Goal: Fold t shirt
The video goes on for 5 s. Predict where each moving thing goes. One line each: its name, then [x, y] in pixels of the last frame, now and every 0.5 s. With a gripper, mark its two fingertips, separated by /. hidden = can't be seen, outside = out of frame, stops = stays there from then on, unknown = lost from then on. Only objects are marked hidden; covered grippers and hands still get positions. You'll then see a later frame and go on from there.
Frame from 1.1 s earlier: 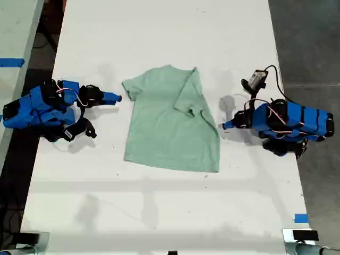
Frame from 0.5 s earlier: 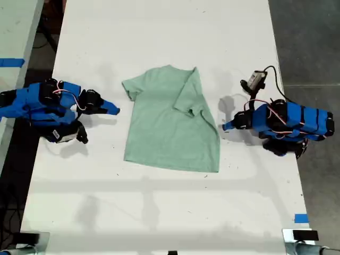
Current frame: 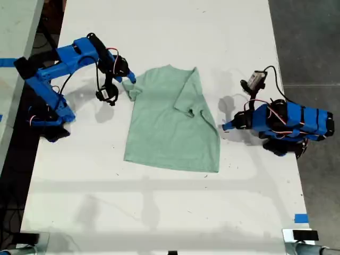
robot's left gripper: [127, 79]/[135, 80] [125, 86]/[131, 86] [144, 78]/[145, 78] [166, 102]/[175, 106] [110, 64]/[110, 64] [121, 103]/[121, 103] stops

